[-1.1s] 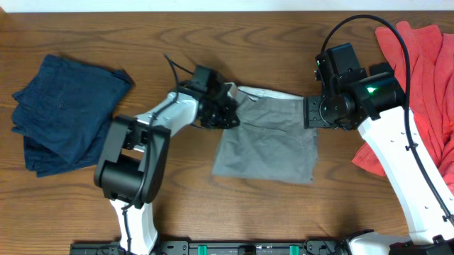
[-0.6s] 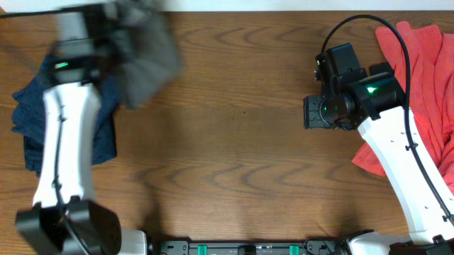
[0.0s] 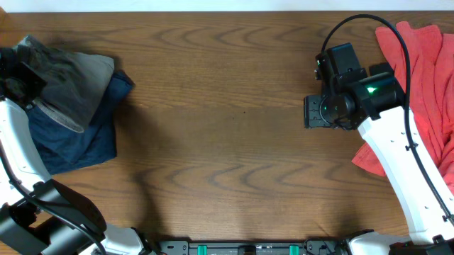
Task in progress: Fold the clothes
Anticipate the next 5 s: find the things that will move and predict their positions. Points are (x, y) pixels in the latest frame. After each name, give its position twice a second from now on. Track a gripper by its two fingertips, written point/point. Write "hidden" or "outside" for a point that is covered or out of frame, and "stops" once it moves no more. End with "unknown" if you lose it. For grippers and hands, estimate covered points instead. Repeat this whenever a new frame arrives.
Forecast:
folded gray shorts: (67, 81) (63, 98) (59, 104) stops
robot's left gripper: (29, 83)/(30, 83) (35, 134)/(55, 106) (41, 119)/(62, 89) (151, 94)/(186, 92) (136, 139)/(175, 141) (120, 137)/(163, 138) (110, 154)/(155, 155) stops
robot's right gripper: (308, 116)/(333, 115) (307, 113)/(333, 113) (307, 102)/(343, 103) (320, 76)/(359, 84) (348, 118)/(387, 132) (365, 141)/(408, 153) (359, 167)/(401, 179) (356, 177)/(397, 188) (338, 148)/(381, 142) (327, 143)/(370, 133) (323, 146)/(364, 138)

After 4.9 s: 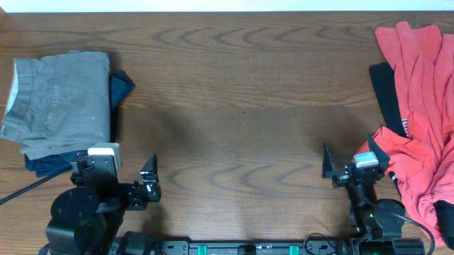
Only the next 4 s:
robot's left gripper: (110, 154)/(155, 155) (111, 154)/(155, 155) (111, 154)/(155, 155) (110, 157)/(152, 153) (117, 145)/(154, 141) (122, 146)/(158, 142) stops

